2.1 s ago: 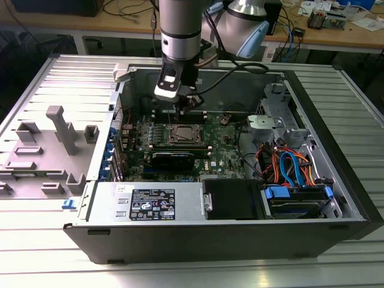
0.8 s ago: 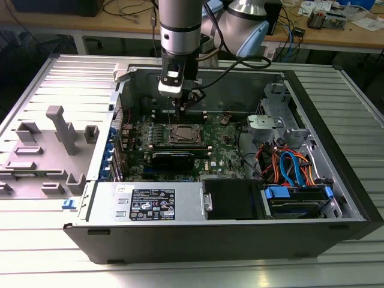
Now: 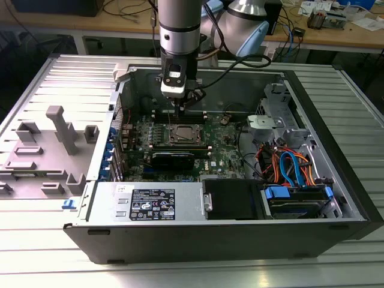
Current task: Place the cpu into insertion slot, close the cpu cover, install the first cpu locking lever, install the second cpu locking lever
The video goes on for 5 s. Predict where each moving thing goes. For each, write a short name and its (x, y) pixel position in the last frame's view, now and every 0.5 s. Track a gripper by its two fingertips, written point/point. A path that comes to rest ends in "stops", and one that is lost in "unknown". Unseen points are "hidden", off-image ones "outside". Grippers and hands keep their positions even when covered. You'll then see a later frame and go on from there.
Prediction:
gripper: (180, 115)/(180, 115) (180, 112)/(180, 112) (180, 110)/(179, 110) (179, 110)/(179, 110) (177, 111)/(176, 111) (170, 111)/(170, 111) (166, 111)/(166, 111) (164, 112)/(164, 112) stops

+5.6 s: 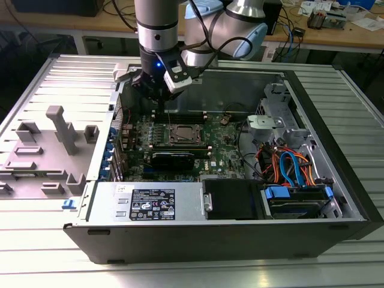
metal cpu locking lever: (169, 118) (169, 118) (173, 118) (177, 118) (180, 119) stops
gripper: (162, 110)/(162, 110) (162, 109)/(162, 109) (167, 108)/(167, 108) (172, 108)/(171, 108) (173, 108)/(173, 108) (173, 108)/(173, 108) (173, 108)/(173, 108) (174, 108)/(173, 108) (174, 108)/(173, 108) (174, 109)/(174, 109) (175, 111)/(175, 111)

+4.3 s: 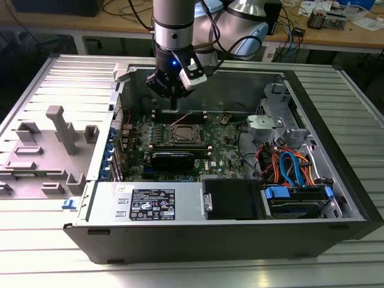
gripper: (174, 108)/(174, 108) (174, 110)/(174, 110) (177, 111)/(176, 111) (179, 112)/(178, 112) (180, 113)/(180, 113) (181, 114)/(181, 114) (181, 115)/(181, 115) stops

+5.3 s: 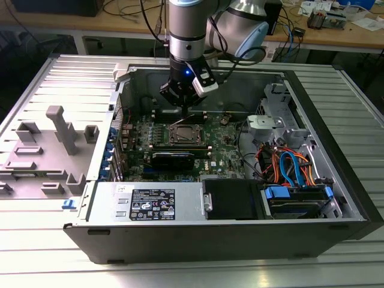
gripper: (185, 116)/(185, 116) (187, 116)/(186, 116) (188, 117)/(188, 117) (188, 116)/(188, 116) (188, 116)/(188, 116) (189, 117)/(188, 117) (189, 118)/(189, 118) (189, 119)/(189, 119) (190, 120)/(190, 120) stops

